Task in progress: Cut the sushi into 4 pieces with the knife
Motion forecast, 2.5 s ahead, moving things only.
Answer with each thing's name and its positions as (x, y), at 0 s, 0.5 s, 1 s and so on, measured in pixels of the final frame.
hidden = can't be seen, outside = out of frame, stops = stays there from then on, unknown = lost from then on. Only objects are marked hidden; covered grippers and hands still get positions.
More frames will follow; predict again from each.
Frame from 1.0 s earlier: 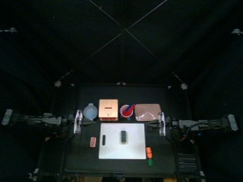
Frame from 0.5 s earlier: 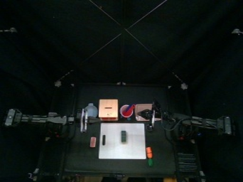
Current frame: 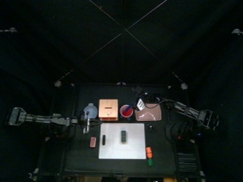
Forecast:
robot's right gripper: (136, 106) (134, 103) (133, 104) (133, 105) (132, 105) (131, 106)

